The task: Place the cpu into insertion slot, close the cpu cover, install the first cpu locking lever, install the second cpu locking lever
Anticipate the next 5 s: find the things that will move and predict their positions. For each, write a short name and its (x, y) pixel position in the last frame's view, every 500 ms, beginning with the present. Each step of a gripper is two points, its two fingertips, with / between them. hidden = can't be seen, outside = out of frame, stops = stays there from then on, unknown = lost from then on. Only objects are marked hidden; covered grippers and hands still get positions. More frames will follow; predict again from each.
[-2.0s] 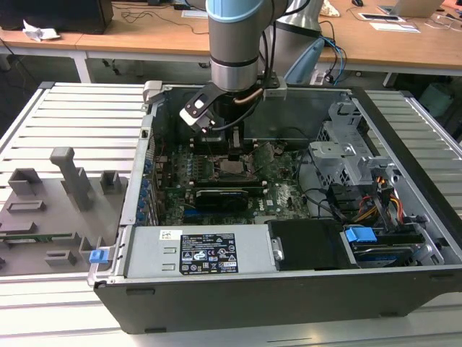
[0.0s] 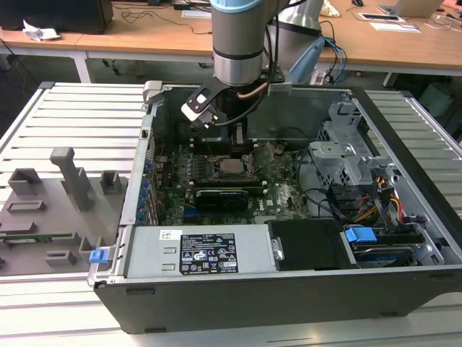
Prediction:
gripper: (236, 158)/(236, 158) (242, 153)/(242, 153) (258, 150)/(258, 149) (263, 149)/(262, 149) (269, 148)/(269, 147) (274, 148)/(274, 147) (281, 149)/(281, 148) (280, 152)/(280, 152) (275, 152)/(275, 152) (272, 152)/(272, 152) (271, 152)/(271, 152)

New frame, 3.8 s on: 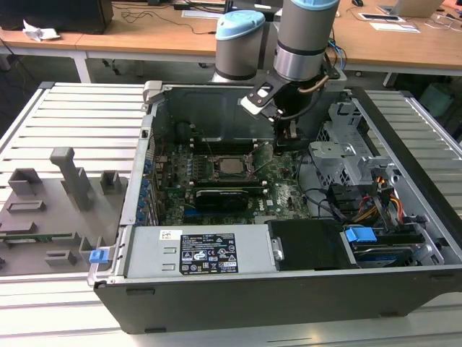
metal CPU socket cover: (261, 158) (259, 156) (257, 155) (257, 155) (256, 155) (255, 154) (254, 154) (253, 154) stops
gripper: (277, 152)/(277, 152) (273, 152)/(273, 152) (272, 152)/(271, 152) (271, 152)/(270, 152) (269, 152)/(269, 152) (268, 152)/(268, 152) (267, 152)/(266, 152) (265, 152)/(265, 152) (264, 152)/(264, 152) stops

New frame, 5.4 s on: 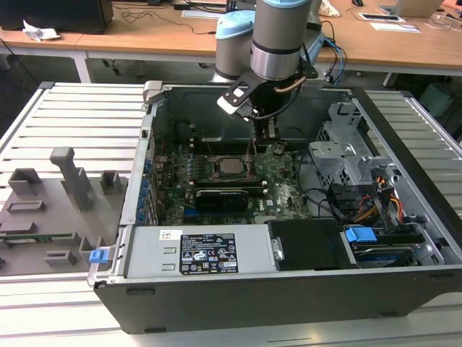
metal CPU socket cover: (250, 153) (248, 153) (237, 161) (232, 165) stops
gripper: (260, 152)/(260, 152) (258, 152)/(258, 152) (256, 152)/(256, 152) (254, 152)/(254, 152) (252, 152)/(252, 152) (246, 153)/(246, 153) (242, 156)/(242, 155) (240, 158)/(240, 158) (237, 158)/(237, 158) (233, 159)/(233, 158) (228, 160)/(228, 160)

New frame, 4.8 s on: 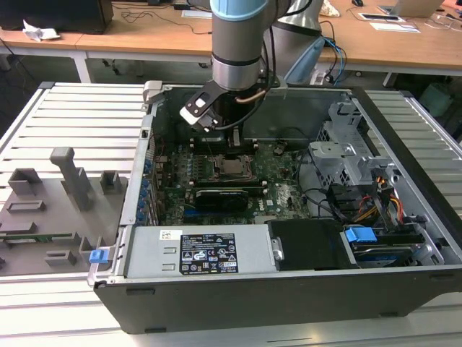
gripper: (230, 160)/(230, 159) (226, 162)/(226, 162) (224, 167)/(224, 167) (226, 168)/(226, 168) (227, 164)/(227, 163) (233, 164)/(233, 163) (236, 164)/(236, 163) stops

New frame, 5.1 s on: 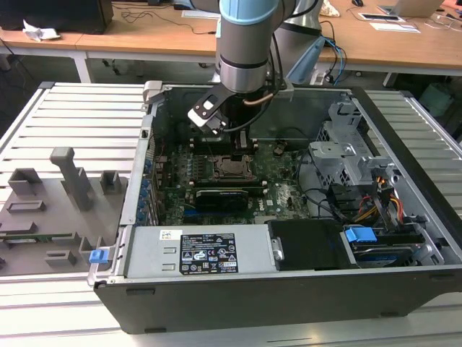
gripper: (236, 161)/(236, 160) (236, 161)/(236, 160) (236, 160)/(236, 159) (236, 159)/(236, 158) (236, 157)/(236, 157) (237, 156)/(236, 155) (237, 155)/(237, 154) (237, 153)/(237, 153) (237, 150)/(237, 150) (237, 148)/(237, 147) (238, 146)/(238, 146)

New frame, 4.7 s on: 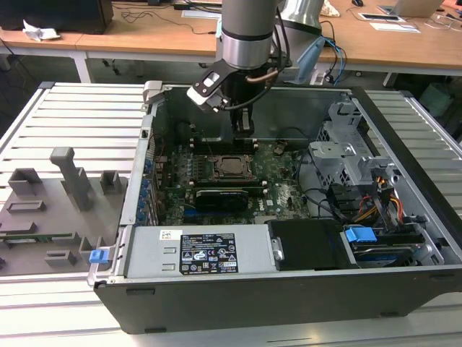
gripper: (237, 147)/(237, 147) (238, 146)/(238, 145) (238, 143)/(238, 143) (239, 138)/(238, 138) (239, 132)/(239, 132) (240, 127)/(240, 127) stops

